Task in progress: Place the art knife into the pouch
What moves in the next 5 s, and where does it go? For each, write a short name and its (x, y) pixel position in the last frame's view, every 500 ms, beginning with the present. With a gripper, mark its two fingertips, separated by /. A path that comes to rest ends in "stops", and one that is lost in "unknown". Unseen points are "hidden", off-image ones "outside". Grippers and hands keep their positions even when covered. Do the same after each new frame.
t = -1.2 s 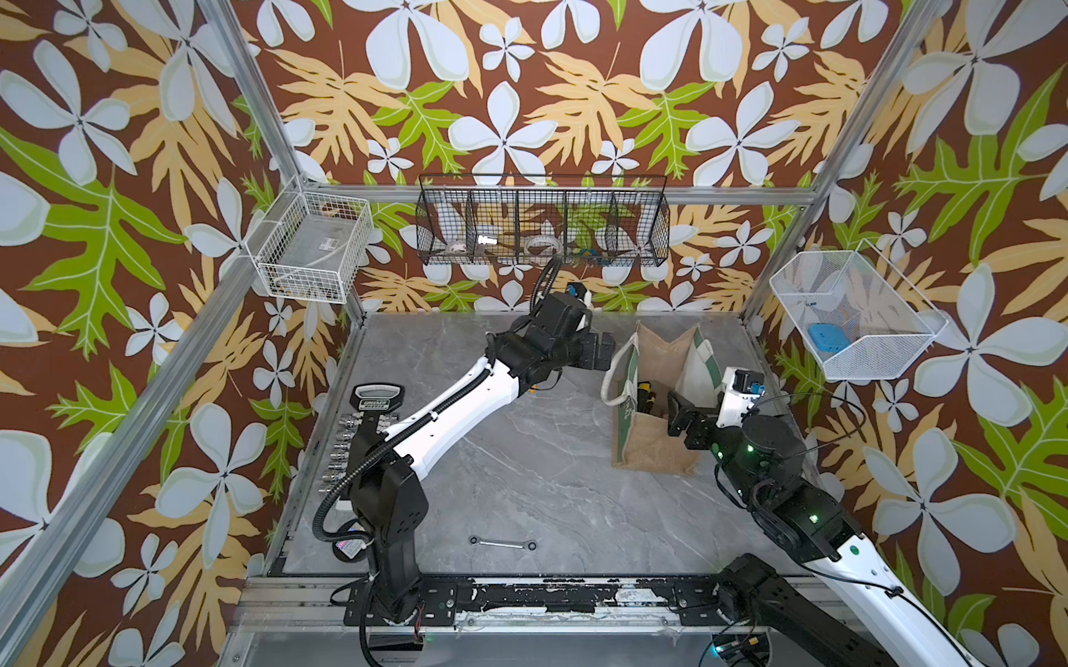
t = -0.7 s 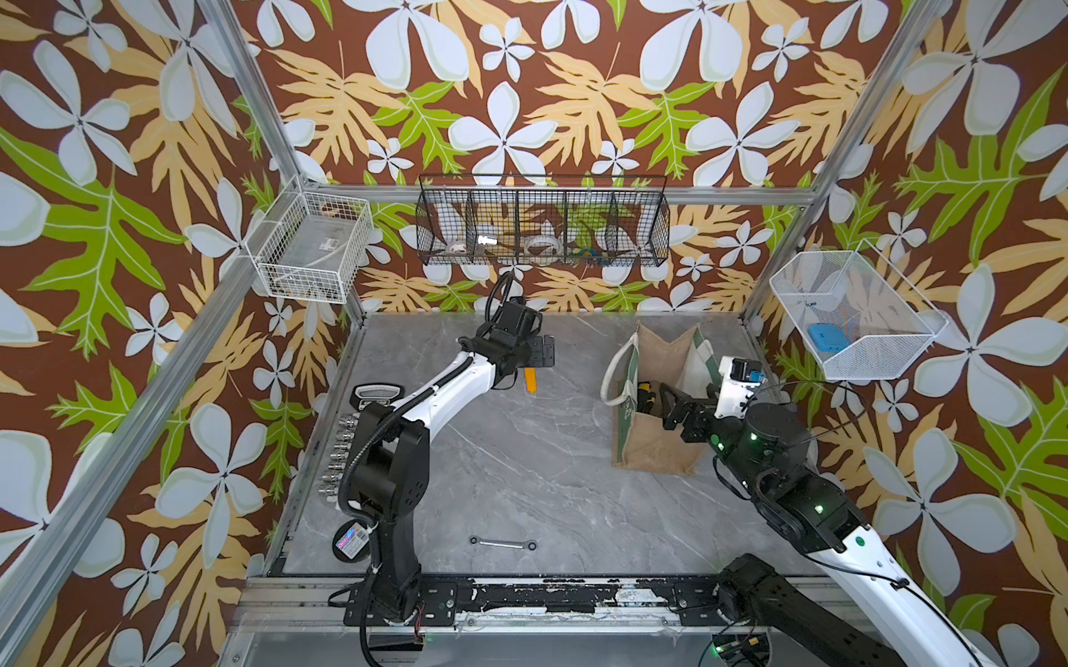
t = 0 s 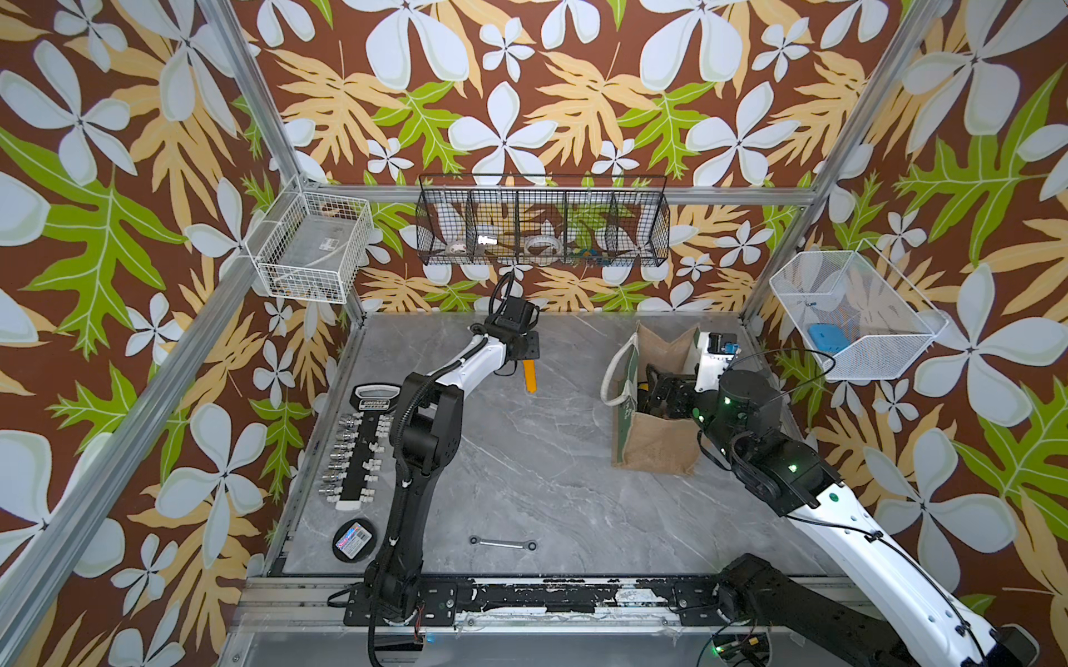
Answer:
orange art knife: (529, 374) (529, 374) (529, 374) (524, 372) (516, 373) (511, 378) (508, 382) (509, 379) (531, 362) (596, 345) (646, 347)
robot's left gripper: (516, 348)/(536, 347) (522, 354)/(537, 352) (521, 354)/(535, 352) (517, 354)/(530, 353) (510, 356)/(524, 356) (507, 359)/(520, 359) (505, 364)/(519, 364) (507, 359)/(521, 359) (533, 338)/(547, 338) (605, 312)/(621, 315) (658, 318)/(669, 321)
robot's right gripper: (647, 367)/(693, 368) (640, 347)/(687, 348) (641, 341)/(688, 344) (638, 338)/(685, 341) (639, 343)/(686, 347) (640, 345)/(687, 349) (633, 349)/(679, 353) (620, 344)/(663, 349) (619, 340)/(663, 344) (646, 341)/(692, 348) (676, 359)/(725, 370)

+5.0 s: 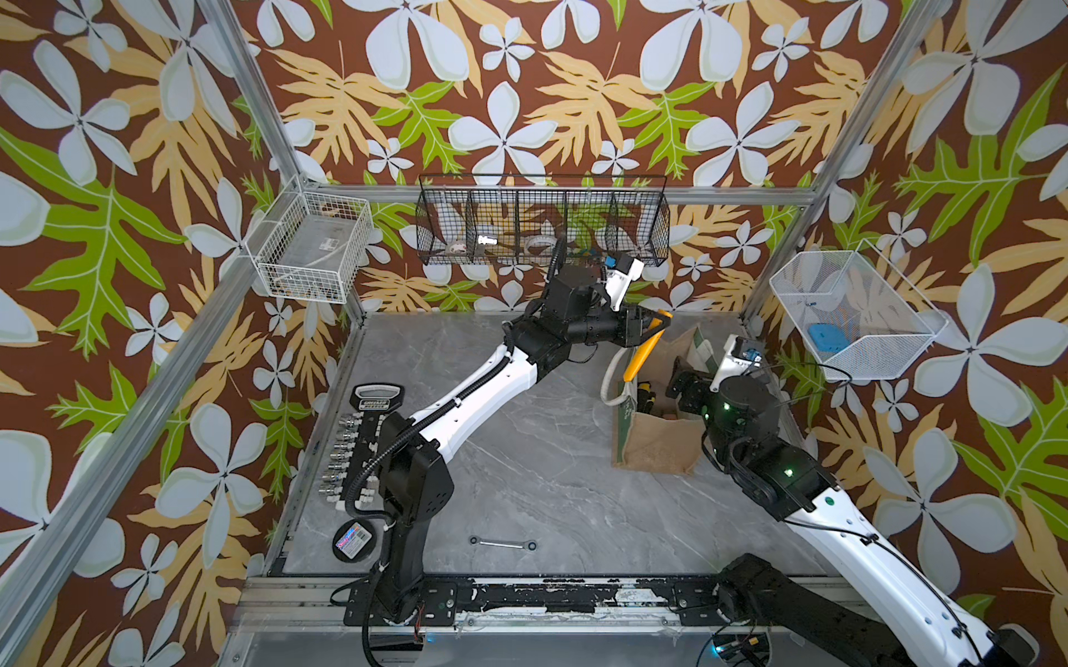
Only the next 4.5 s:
orange art knife: (646, 347) (661, 362) (664, 412) (664, 412) (663, 411) (659, 410) (651, 409) stops
robot's left gripper: (658, 318)/(669, 321) (675, 336)/(686, 338) (663, 338)/(692, 345) (542, 316)/(580, 319) (457, 366)/(498, 360) (406, 400)/(447, 385) (394, 406)/(435, 395) (388, 421)/(431, 410) (387, 416)/(431, 406) (384, 412)/(427, 400)
robot's right gripper: (676, 359)/(725, 370) (690, 366)/(740, 379) (688, 366)/(740, 379) (724, 361)/(778, 380) (743, 381)/(787, 408) (700, 399)/(739, 417) (687, 409)/(730, 418) (686, 401)/(730, 407) (679, 407)/(722, 409) (679, 407)/(721, 408)

